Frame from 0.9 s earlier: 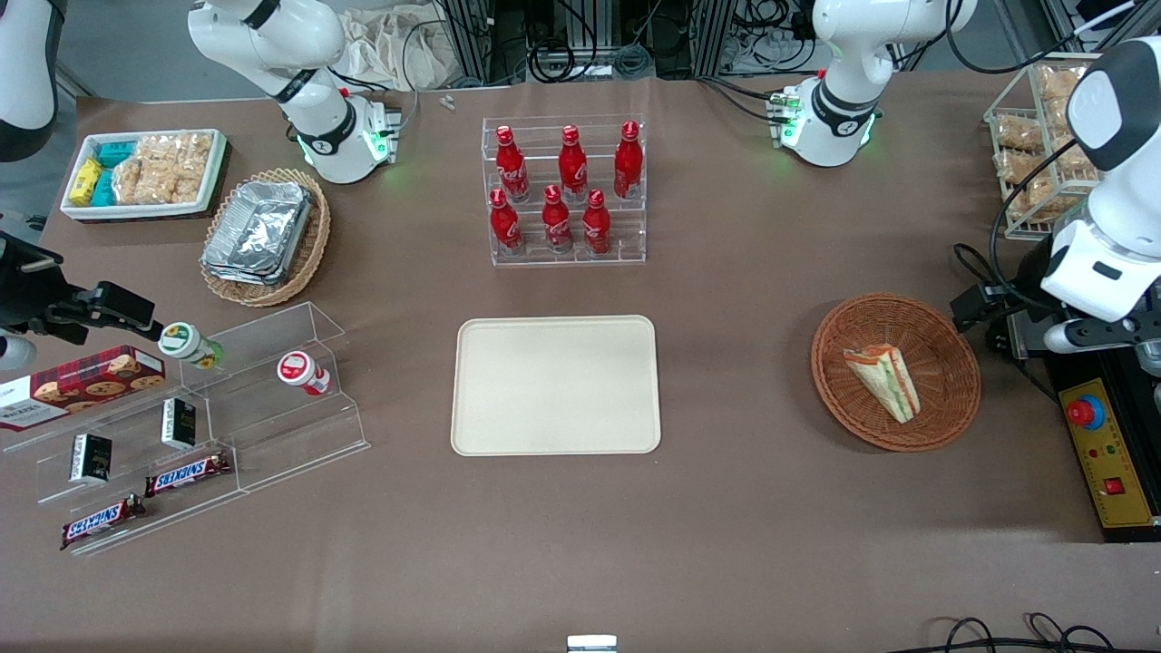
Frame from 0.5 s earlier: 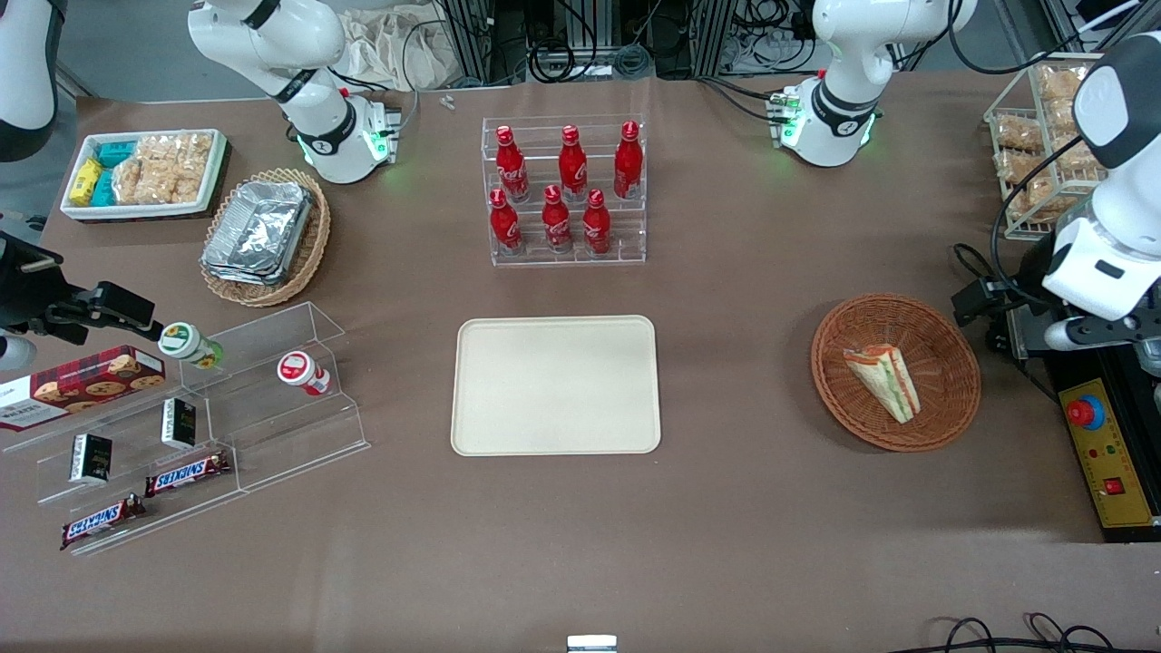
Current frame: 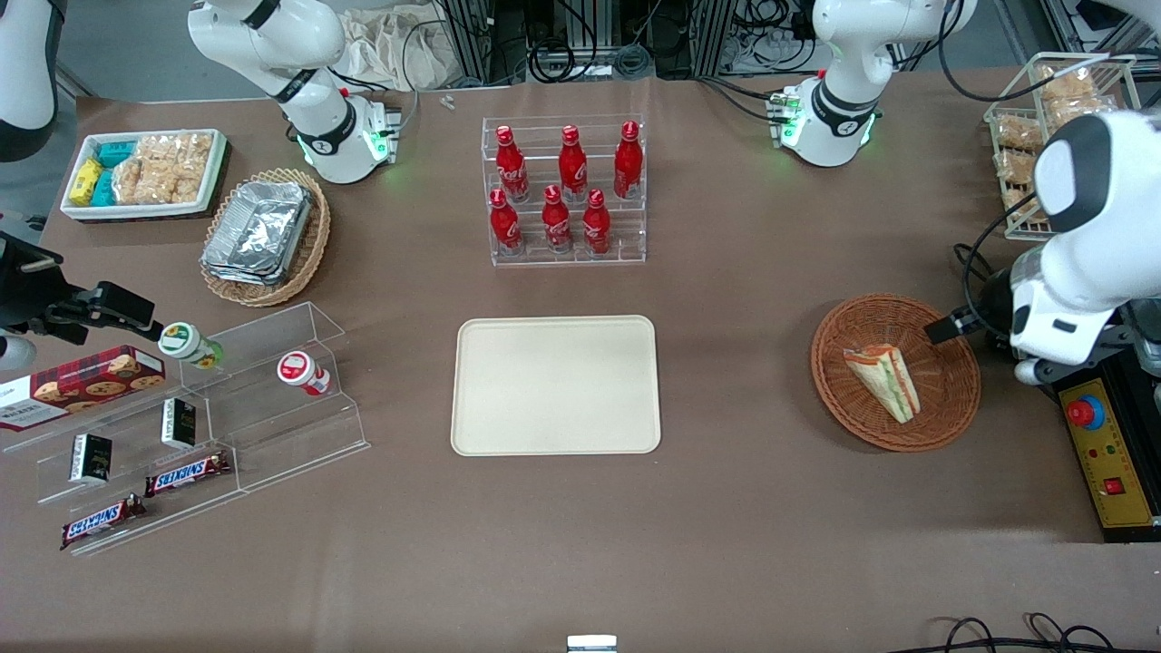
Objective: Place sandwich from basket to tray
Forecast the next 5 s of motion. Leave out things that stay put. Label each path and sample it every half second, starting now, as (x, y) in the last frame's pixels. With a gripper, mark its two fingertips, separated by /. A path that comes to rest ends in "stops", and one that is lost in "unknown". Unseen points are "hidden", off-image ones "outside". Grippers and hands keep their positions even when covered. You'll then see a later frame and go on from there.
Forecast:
wrapped triangular sandwich: (885, 381) (885, 380) (885, 378) (888, 373) (912, 352) (896, 320) hidden hidden hidden hidden hidden
gripper: (930, 339)/(983, 313) (898, 367)/(938, 336) (877, 387)/(911, 357) (884, 382)/(903, 363) (912, 362)/(923, 351) (903, 322)/(912, 316) (748, 305)/(758, 303) (653, 330)/(662, 329) (631, 365)/(639, 365) (631, 378)/(640, 378) (626, 385)/(661, 384)

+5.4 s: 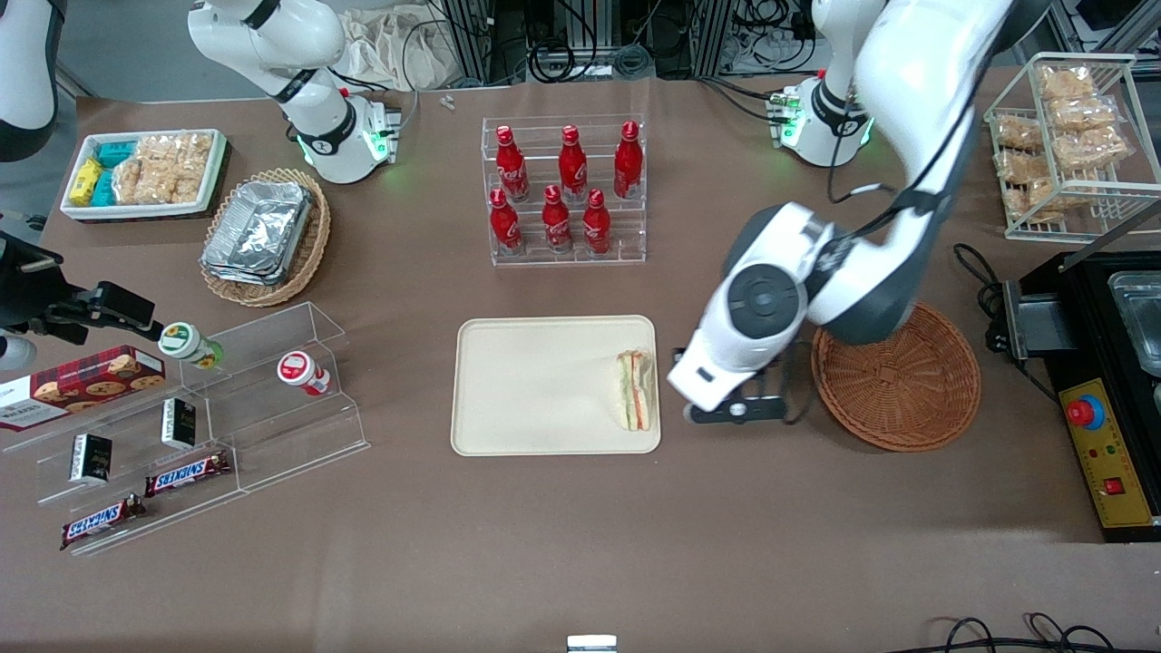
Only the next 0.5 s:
gripper: (691, 372)/(748, 368) (816, 342)/(883, 340)

